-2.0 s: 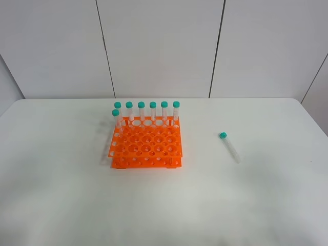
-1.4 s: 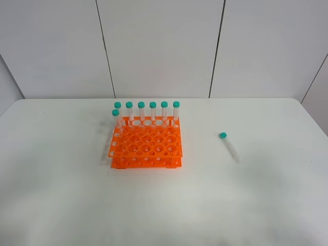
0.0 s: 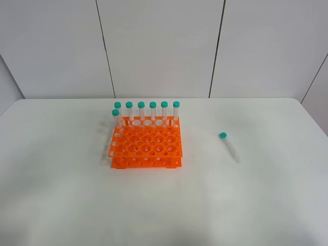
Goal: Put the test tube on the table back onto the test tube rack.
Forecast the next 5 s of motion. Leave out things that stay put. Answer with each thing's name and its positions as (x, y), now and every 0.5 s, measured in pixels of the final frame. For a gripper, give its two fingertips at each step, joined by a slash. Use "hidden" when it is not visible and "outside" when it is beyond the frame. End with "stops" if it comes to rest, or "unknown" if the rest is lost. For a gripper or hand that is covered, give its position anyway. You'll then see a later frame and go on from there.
clear test tube with teal cap: (231, 148) (231, 148) (231, 148) (231, 148) (231, 148) (231, 148) (231, 148) (231, 148) (232, 128) (234, 103) (238, 70)
right gripper: outside outside (236, 140)/(251, 137) (235, 143)/(250, 140) (234, 148)/(248, 146) (232, 154)/(246, 151) (232, 159)/(245, 156) (233, 158)/(241, 156) (234, 138)/(240, 136) (235, 114)/(240, 112) (238, 82)/(244, 80)

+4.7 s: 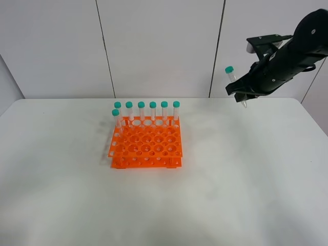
clear test tube with teal cap: (237, 87) (238, 56) (206, 43) (165, 35) (162, 60) (170, 94) (174, 115) (175, 124) (174, 121) (173, 122) (172, 125)
right gripper: (238, 99)/(244, 97) (238, 69)/(244, 66) (206, 59)/(214, 55) (166, 54)/(175, 48) (163, 77)/(172, 71) (168, 107)/(178, 101) (171, 126)/(182, 119) (173, 134)/(183, 127) (171, 131)/(182, 125) (170, 132)/(180, 125) (169, 134)/(179, 128)

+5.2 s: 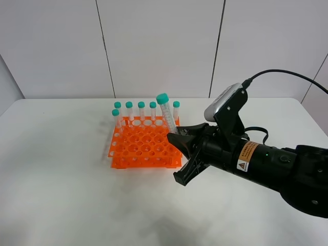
left gripper: outside outside (52, 118)/(40, 105) (97, 102)/(80, 97) (126, 98)/(110, 95) (142, 102)/(126, 99) (156, 107)/(141, 103) (169, 110)/(154, 106) (173, 107)/(159, 104) (169, 102)/(157, 100) (171, 102)/(158, 99)
right gripper: (168, 136)/(179, 130) (167, 138)/(177, 131) (167, 138)/(177, 131) (167, 138)/(177, 131) (166, 139)/(176, 132) (166, 140)/(176, 134) (166, 142)/(175, 136) (166, 143)/(176, 137) (167, 142)/(177, 136) (164, 140)/(174, 134) (163, 136)/(173, 131)

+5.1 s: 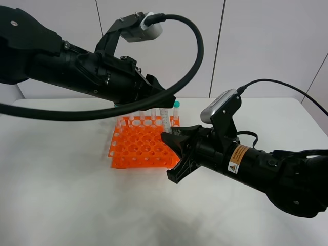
clear test tube with teal cap: (167, 127) (167, 124) (167, 121) (166, 118) (166, 115) (166, 111) (162, 106) (160, 105) stops
left gripper: (172, 102)/(158, 99) (175, 100)/(160, 97) (171, 99)/(161, 97) (171, 97)/(161, 95) (172, 95)/(162, 93) (172, 93)/(161, 91) (167, 89)/(157, 87) (164, 87)/(154, 85) stops
right gripper: (162, 136)/(173, 130) (162, 135)/(173, 130) (162, 134)/(173, 128) (161, 132)/(173, 126) (160, 131)/(172, 124) (164, 129)/(175, 122) (166, 132)/(176, 125) (176, 133)/(186, 126) (195, 129)/(205, 124) (229, 115)/(239, 111) (270, 105)/(278, 98)

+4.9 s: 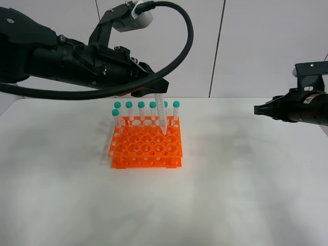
clear test tube with teal cap: (160, 105) (160, 105) (160, 106) (160, 106) (160, 107) (160, 107) (161, 108) (161, 109) (161, 110) (154, 107) (143, 108)
left gripper: (165, 87)/(155, 86) (165, 87)/(155, 86) (165, 88)/(155, 86) (165, 89)/(155, 87) (165, 89)/(155, 87) (165, 89)/(155, 88) (165, 90)/(156, 89) (166, 91)/(156, 89) (166, 92)/(156, 90) (160, 90)/(151, 88) (152, 95)/(143, 92)
right gripper: (268, 105)/(275, 98) (284, 103)/(291, 96) outside outside outside outside outside outside outside outside outside

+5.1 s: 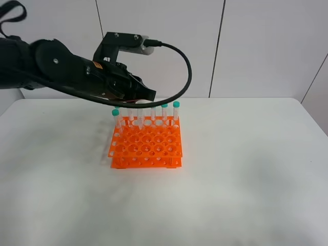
clear test tube with teal cap: (140, 109) (145, 111) (131, 105) (128, 109) (128, 110) (127, 110) (127, 111) (127, 113) (128, 115) (128, 119) (129, 124)
left gripper: (150, 96)/(140, 93) (156, 98)/(146, 95) (140, 91)/(130, 89) (137, 95)/(128, 93) (136, 94)/(127, 92) (134, 93)/(125, 91) (133, 93)/(125, 92) (134, 96)/(125, 95) (134, 99)/(125, 97) (134, 103)/(125, 101) (137, 109)/(128, 107)

